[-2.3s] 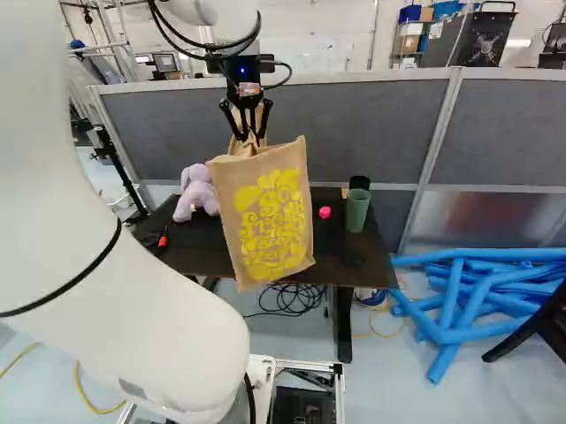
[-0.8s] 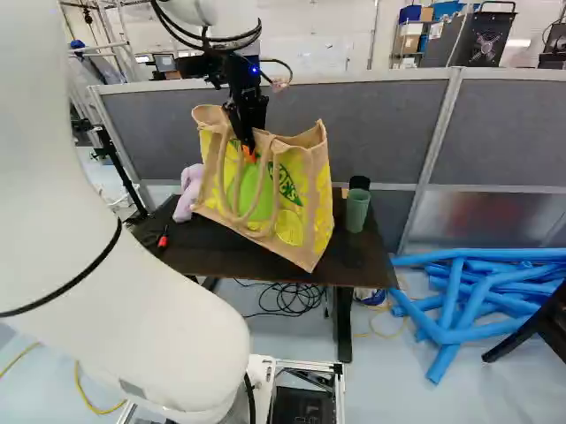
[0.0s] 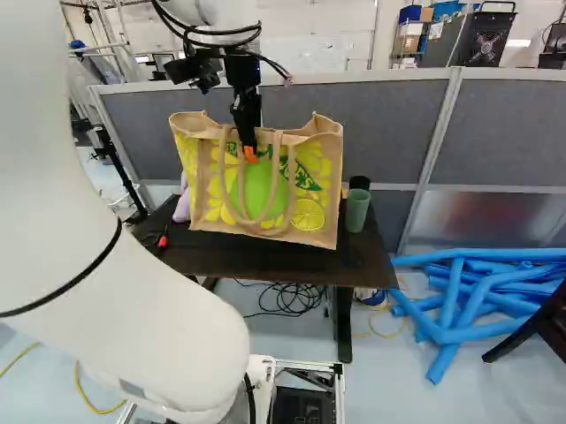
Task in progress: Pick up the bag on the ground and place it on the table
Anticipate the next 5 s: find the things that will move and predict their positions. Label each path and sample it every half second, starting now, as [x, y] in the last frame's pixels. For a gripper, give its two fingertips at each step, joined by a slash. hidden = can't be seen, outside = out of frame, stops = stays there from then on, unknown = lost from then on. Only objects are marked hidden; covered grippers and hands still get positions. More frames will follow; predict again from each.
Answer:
burlap tote bag with citrus print: [258, 180] [258, 179] [258, 179] [259, 181] [259, 182] [260, 185] [264, 192] [267, 196] [268, 206] [266, 212] [264, 217]
robot's right gripper: [255, 162]/[256, 161] [255, 162]/[256, 161] [255, 162]/[256, 161] [255, 162]/[256, 161] [255, 162]/[256, 161] [256, 167]/[257, 166] [259, 175]/[260, 174] [264, 181]/[265, 180] [265, 192]/[265, 191] [266, 200]/[266, 199] [262, 203]/[269, 195]

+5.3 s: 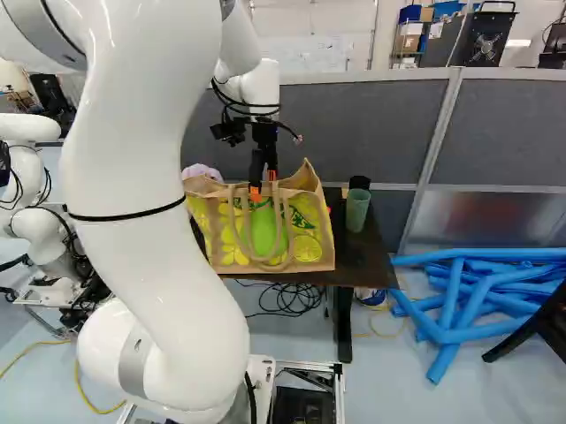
burlap tote bag with citrus print: [264, 221] [264, 221] [264, 221] [264, 221] [264, 221] [264, 220] [267, 213] [272, 202] [276, 192] [280, 184] [283, 178]
robot's right gripper: [260, 203]/[271, 190] [258, 202]/[273, 186] [257, 194]/[271, 177] [254, 184]/[269, 166] [251, 175]/[266, 158] stops

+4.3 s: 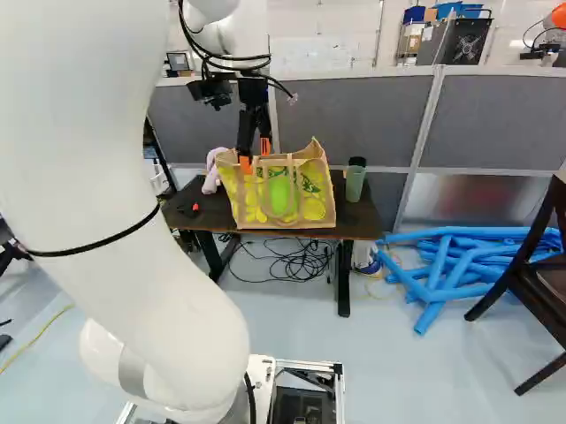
burlap tote bag with citrus print: [279, 186] [282, 179] [284, 175] stops
robot's right gripper: [250, 174]/[266, 157] [250, 174]/[266, 157] [250, 174]/[266, 157] [250, 174]/[266, 157] [251, 175]/[267, 158] [251, 179]/[269, 160] [253, 185]/[274, 163] [255, 192]/[279, 168] [256, 197]/[284, 173] [256, 200]/[287, 179] [254, 201]/[288, 186]

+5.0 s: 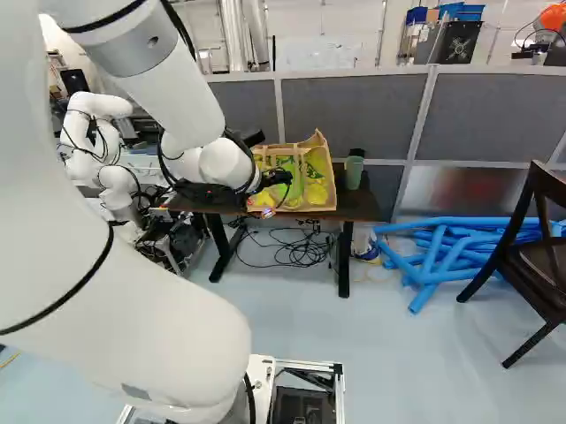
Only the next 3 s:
robot's right gripper: [254, 201]/[288, 186] [251, 201]/[288, 192] [248, 200]/[286, 197] [246, 200]/[285, 200] stops

